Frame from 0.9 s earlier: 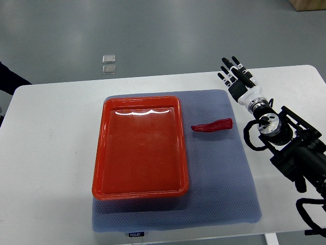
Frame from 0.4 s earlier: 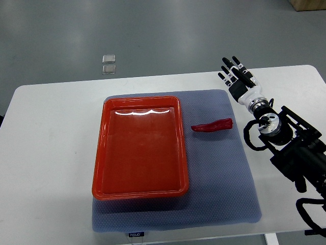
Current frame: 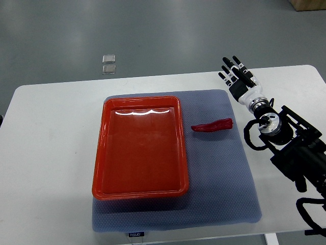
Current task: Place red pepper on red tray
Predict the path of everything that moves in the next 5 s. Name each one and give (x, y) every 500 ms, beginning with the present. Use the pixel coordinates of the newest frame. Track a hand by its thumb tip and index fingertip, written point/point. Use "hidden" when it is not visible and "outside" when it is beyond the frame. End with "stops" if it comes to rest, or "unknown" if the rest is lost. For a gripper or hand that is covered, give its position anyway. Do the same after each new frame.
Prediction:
red pepper: (213, 126) (213, 126) (213, 126) (213, 126) (213, 126) (213, 126) (212, 125) (211, 124) (200, 119) (177, 108) (150, 103)
black and white robot hand: (224, 59)/(234, 57) (224, 58)/(233, 56) (206, 52)/(217, 33) (207, 100)/(194, 70) (218, 133)/(196, 108) (224, 134)/(200, 112) (221, 131)/(201, 115) (217, 129)/(202, 120) (206, 123)/(194, 117) (184, 113)/(171, 107) (157, 108)/(144, 102)

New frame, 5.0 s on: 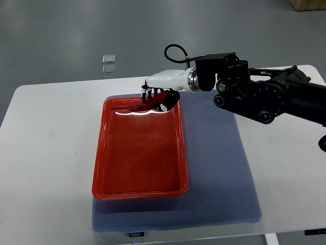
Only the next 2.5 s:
red pepper: (150, 103) (145, 126) (141, 150) stops
black and white robot hand: (157, 108)/(144, 102) (150, 130)/(130, 113) (144, 151)/(116, 124) (138, 105)/(122, 69) (178, 65)/(177, 44) (209, 34)/(221, 24)

